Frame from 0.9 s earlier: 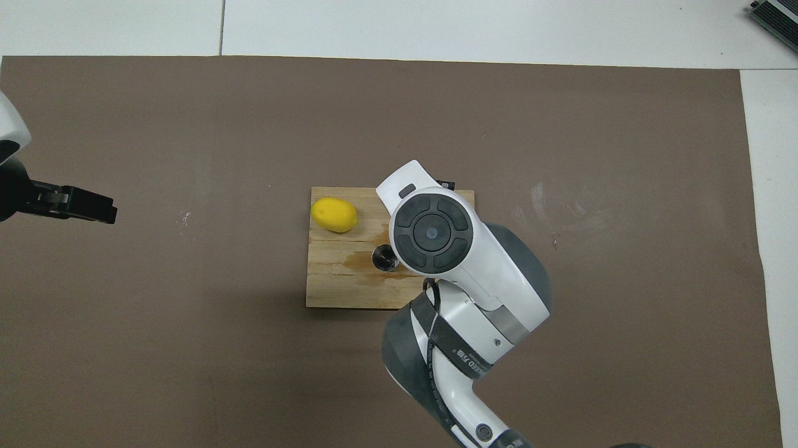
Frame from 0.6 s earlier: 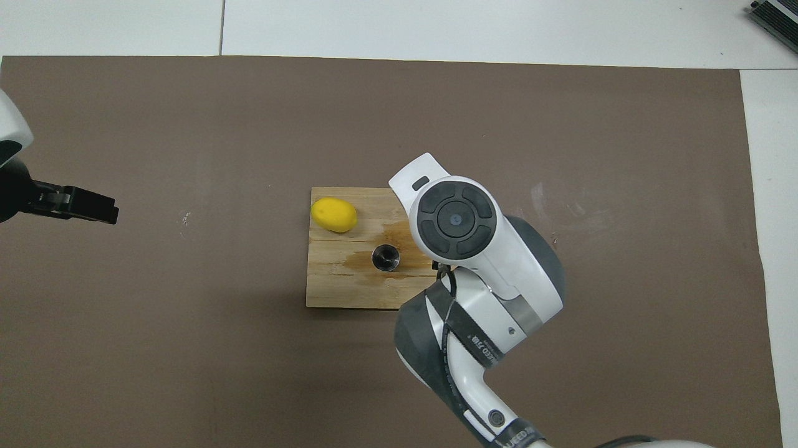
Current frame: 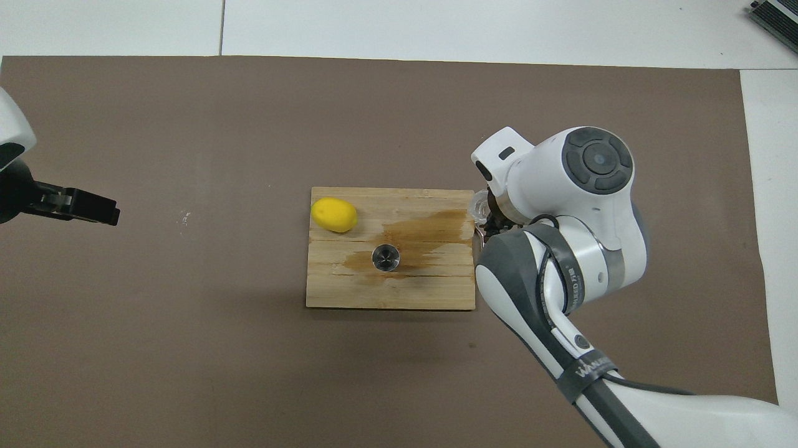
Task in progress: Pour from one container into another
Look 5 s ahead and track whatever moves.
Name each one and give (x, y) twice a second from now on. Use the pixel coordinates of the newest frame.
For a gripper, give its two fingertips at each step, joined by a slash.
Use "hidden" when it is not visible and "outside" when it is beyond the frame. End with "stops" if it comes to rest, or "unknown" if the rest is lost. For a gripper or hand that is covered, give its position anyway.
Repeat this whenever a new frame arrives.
small clear glass cup: (483, 207) (514, 208) (536, 220) (566, 241) stops
robot's left gripper: (112, 215)/(44, 206) (111, 219)/(45, 206) (102, 218)/(35, 205) (93, 215)/(26, 203) (90, 215)/(22, 203) (87, 215)/(19, 204) stops
robot's right gripper: (487, 196)/(485, 223) (515, 200)/(514, 226) (543, 220)/(544, 246) (555, 229)/(555, 254) (551, 232)/(551, 256) (554, 225)/(554, 249) (550, 228)/(550, 255) (556, 217)/(555, 257) (561, 215)/(561, 258) (592, 205)/(593, 253) (646, 169)/(633, 225)

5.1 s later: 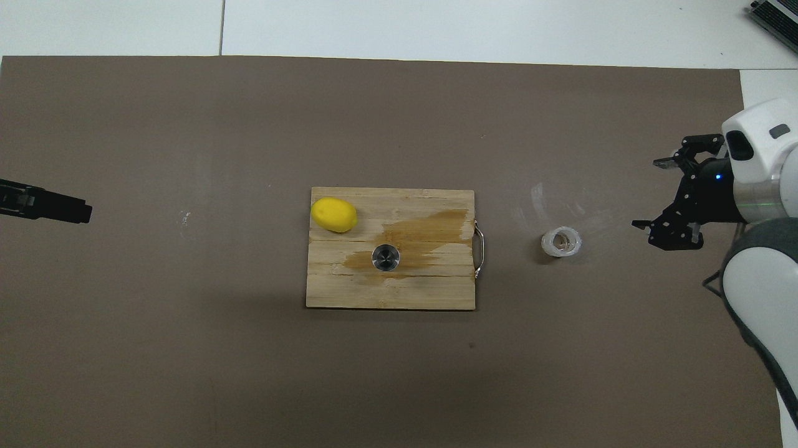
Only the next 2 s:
robot's right gripper: (662, 164)/(641, 219) (688, 162)/(639, 202) (719, 191)/(655, 201) (739, 212)/(669, 204) (735, 224)/(667, 211)

